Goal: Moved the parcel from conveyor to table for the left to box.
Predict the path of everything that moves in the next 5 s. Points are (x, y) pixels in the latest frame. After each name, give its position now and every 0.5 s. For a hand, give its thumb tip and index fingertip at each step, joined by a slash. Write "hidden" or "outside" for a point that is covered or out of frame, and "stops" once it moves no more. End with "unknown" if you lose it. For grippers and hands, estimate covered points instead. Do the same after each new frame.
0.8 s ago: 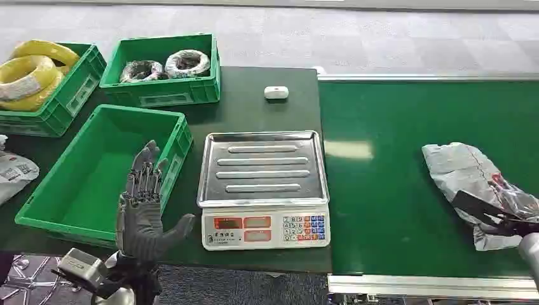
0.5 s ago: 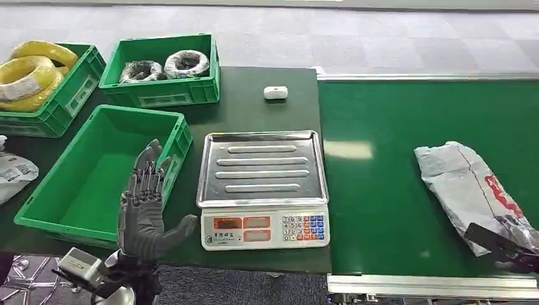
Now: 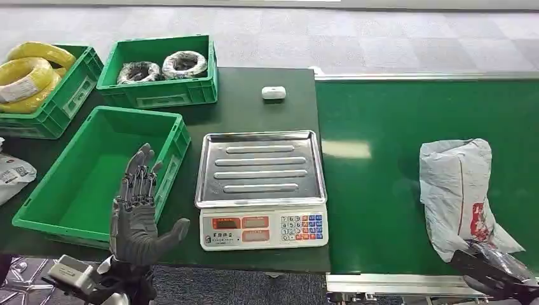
white plastic parcel with red print: (459, 200) (441, 205) (438, 186) (397, 143) (304, 137) (234, 148) (226, 155) (219, 160) (223, 157) stops
left robot hand: (186, 221)/(159, 163) (178, 222)/(151, 163) (171, 224)/(141, 165) (183, 224)/(158, 162) (200, 220)/(175, 155) (207, 211)/(180, 148) (204, 202)/(173, 143) (201, 195)/(166, 138) (217, 171)/(186, 109) (249, 145)/(245, 91) (261, 157)/(280, 117)
right robot hand: (461, 255)/(469, 241) (438, 251)/(438, 236) (448, 201)/(448, 183) (403, 136)/(398, 117) (293, 132)/(283, 110) (210, 144)/(196, 120) (209, 140)/(186, 107) (210, 128)/(180, 80) (289, 146)/(290, 57) (314, 217)/(336, 102) (280, 240)/(317, 140)

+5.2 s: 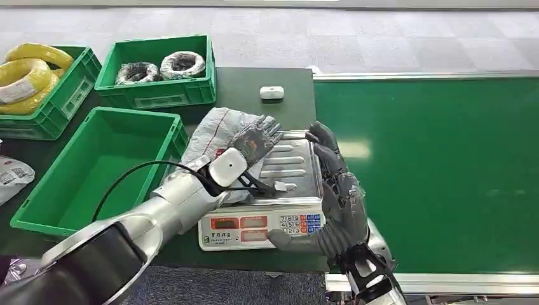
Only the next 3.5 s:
white plastic parcel with red print: (225, 154) (220, 157) (214, 158) (215, 158) (152, 89) (138, 101) (124, 113) (113, 123)
left robot hand: (259, 169)/(282, 133) (246, 169)/(259, 139) (237, 164)/(249, 145) (227, 131)/(239, 114) (126, 57)/(125, 38) (137, 68)/(128, 39) (148, 80)/(131, 39) (157, 88)/(133, 40)
right robot hand: (269, 235)/(315, 147) (259, 241)/(300, 156) (258, 248)/(295, 164) (259, 254)/(299, 169) (261, 253)/(298, 168) (263, 246)/(301, 162) (265, 239)/(304, 156) (266, 233)/(307, 151)

